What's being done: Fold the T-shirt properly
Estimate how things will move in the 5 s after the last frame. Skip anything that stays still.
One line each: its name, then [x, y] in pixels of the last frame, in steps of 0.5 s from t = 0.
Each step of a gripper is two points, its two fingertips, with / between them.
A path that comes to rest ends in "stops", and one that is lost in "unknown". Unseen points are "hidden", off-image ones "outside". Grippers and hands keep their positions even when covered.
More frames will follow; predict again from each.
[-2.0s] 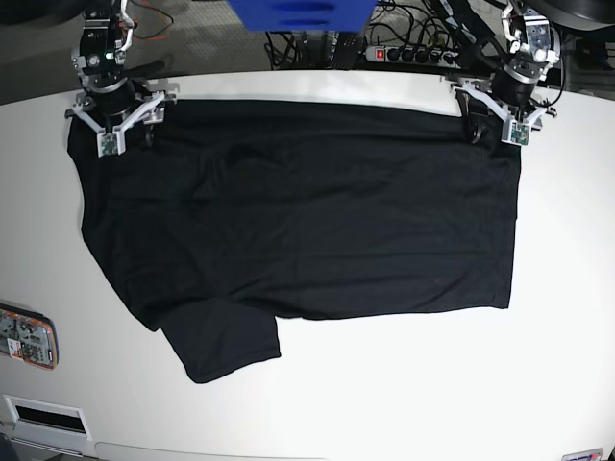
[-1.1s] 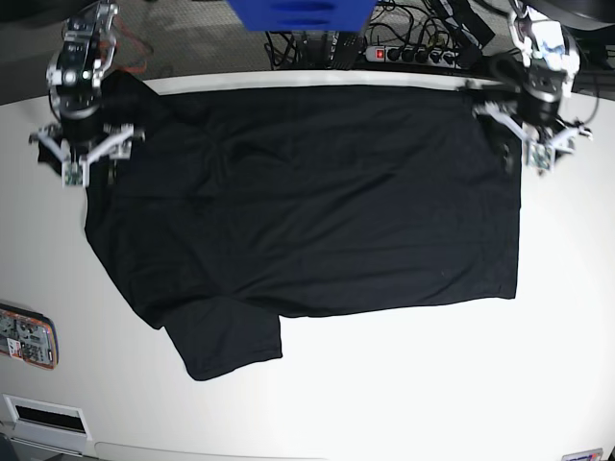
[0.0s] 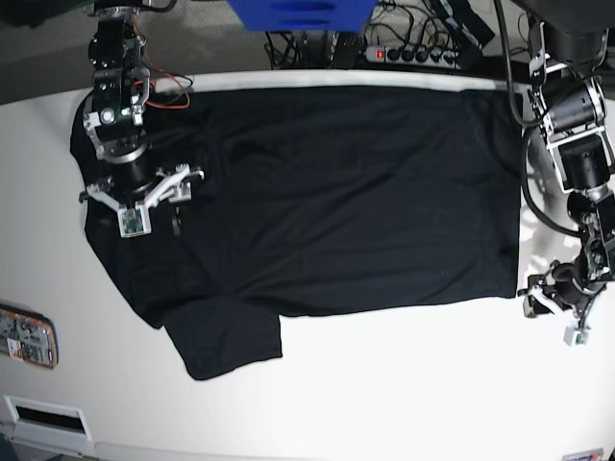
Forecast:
robot's left gripper: [551, 320]/[528, 322] [535, 282]/[514, 282] [493, 287]/[471, 288] [473, 293]/[452, 293] [467, 289]/[466, 289] [467, 285]/[466, 285] [467, 285]/[466, 285] [467, 285]/[466, 285] [466, 283]/[465, 283] [463, 279]/[462, 279] [463, 276]/[462, 276]
robot's right gripper: [166, 220]/[126, 224] [168, 221]/[127, 225] [168, 220]/[127, 225] [168, 220]/[127, 225] [160, 265]/[119, 268] [176, 330]/[138, 332] [173, 340]/[139, 338] [191, 333]/[159, 330] [241, 326]/[208, 331] [228, 324]/[195, 327] [223, 321]/[222, 322]

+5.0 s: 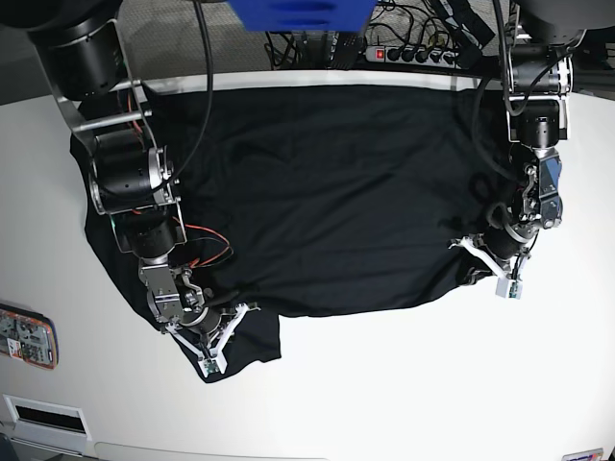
black T-shirt: [293, 206] [294, 205] [298, 207] [298, 206] [293, 197] [287, 188] [281, 178] [279, 172] stops
robot's left gripper: [463, 276]/[462, 276] [469, 276]/[468, 275] [501, 279]/[500, 279] [497, 278]/[496, 278] [480, 274]/[478, 273] [481, 230]/[479, 230] [494, 213]/[492, 212] [494, 209]/[492, 208] [493, 208]/[491, 208] [476, 178]/[475, 177] [475, 169]/[474, 168]
robot's right gripper: [223, 321]/[222, 322] [237, 322]/[236, 323] [217, 345]/[216, 345] [200, 333]/[199, 333] [180, 312]/[180, 312] [160, 288]/[159, 288] [157, 266]/[156, 266] [151, 240]/[150, 241] [140, 233]/[139, 233] [108, 218]/[107, 218] [157, 209]/[127, 214]

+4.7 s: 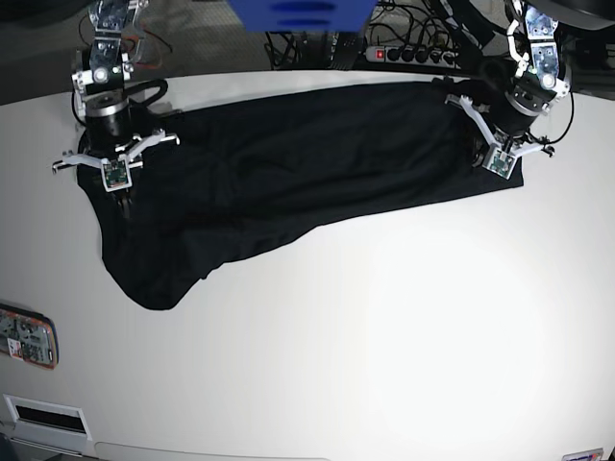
black T-shirt: [279, 171] [279, 171] [279, 171] [278, 171] [277, 172] [277, 172] [281, 167] [285, 163] [288, 159] [289, 156] [289, 154]
robot's left gripper: [476, 170]/[474, 169] [475, 169]/[474, 168] [471, 167]/[470, 167] [472, 168]/[470, 167] [471, 168]/[470, 167] [472, 168]/[470, 167] [474, 168]/[473, 167] [498, 169]/[496, 168] [506, 166]/[505, 165] [502, 135]/[501, 135] [502, 127]/[500, 126]
robot's right gripper: [116, 206]/[115, 206] [170, 207]/[137, 213] [175, 249]/[141, 254] [199, 235]/[168, 241] [194, 225]/[182, 228] [184, 249]/[183, 250] [193, 190]/[192, 190] [179, 179]/[178, 179] [172, 181]/[170, 181] [171, 180]/[169, 180] [179, 177]/[161, 184]

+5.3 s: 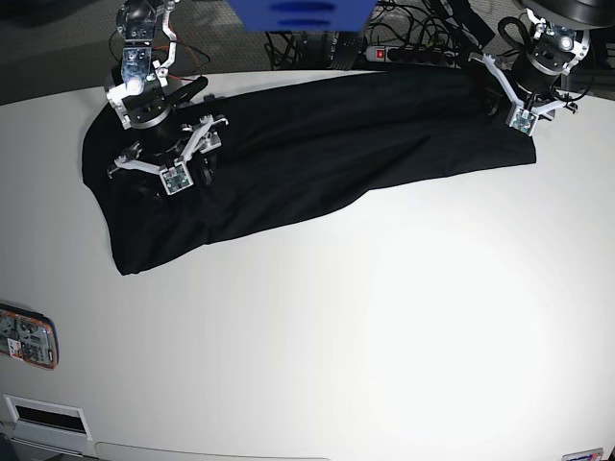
black T-shirt: [289, 154] [286, 158] [285, 168] [291, 204] [293, 223] stops
robot's left gripper: [514, 131]/[491, 121] [492, 139]/[467, 128] [490, 143]/[465, 133] [500, 189]/[476, 181] [493, 237]/[470, 227] [501, 236]/[477, 224] [536, 247]/[511, 237] [560, 231]/[536, 226] [561, 201]/[542, 201] [533, 192]/[516, 194] [514, 207]/[497, 208]
robot's right gripper: [190, 174]/[150, 188] [186, 218]/[145, 231] [196, 187]/[160, 193] [205, 229]/[170, 234] [212, 252]/[177, 251] [216, 295]/[176, 297] [214, 290]/[171, 298] [208, 309]/[163, 318] [211, 289]/[166, 298] [210, 273]/[166, 282] [210, 273]/[165, 282]

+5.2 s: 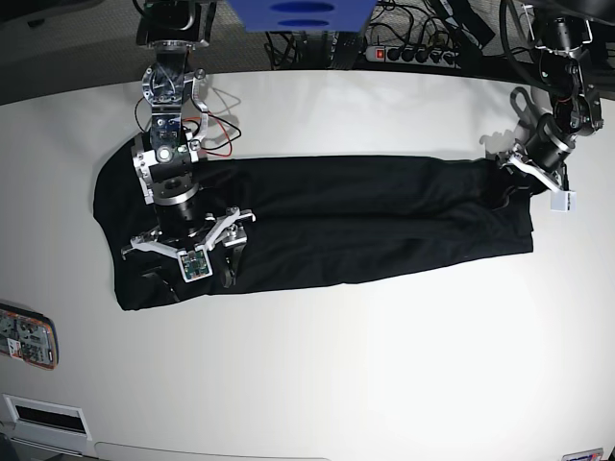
black T-shirt: [296, 222] [296, 223] [318, 225] [324, 225] [306, 224] [293, 223] [285, 223] stops
robot's left gripper: [513, 209]/[496, 210] [513, 221]/[495, 222] [506, 233]/[504, 233] [537, 252]/[535, 252] [434, 256]/[432, 255] [376, 253]/[374, 252] [333, 247]/[313, 228] [395, 282]/[371, 263] [455, 278]/[428, 260] [464, 264]/[436, 247] [464, 263]/[436, 246]
robot's right gripper: [210, 273]/[165, 282] [209, 272]/[165, 281] [211, 256]/[167, 265] [198, 252]/[154, 260] [196, 253]/[152, 260] [196, 253]/[152, 260] [196, 253]/[152, 260] [151, 257]/[110, 251] [151, 230]/[121, 218] [155, 223]/[127, 210] [200, 231]/[173, 220]

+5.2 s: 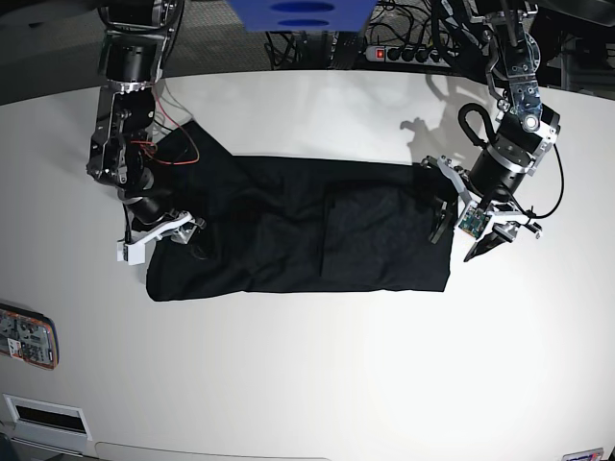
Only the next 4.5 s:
black T-shirt: [285, 223] [289, 222] [276, 223] [249, 224] [253, 232] [276, 239] [301, 248] [317, 251] [323, 243] [327, 241]
robot's left gripper: [464, 263]/[436, 246] [465, 263]/[437, 246] [462, 252]/[434, 236] [460, 241]/[433, 224] [458, 241]/[432, 224] [460, 241]/[434, 225] [470, 241]/[444, 225] [471, 242]/[445, 226] stops
robot's right gripper: [212, 231]/[185, 221] [210, 218]/[208, 217] [190, 225]/[188, 224] [153, 225]/[150, 225] [151, 259]/[148, 260] [246, 266]/[244, 268] [284, 278]/[282, 280] [308, 276]/[307, 278] [343, 235]/[334, 262] [378, 239]/[343, 277]

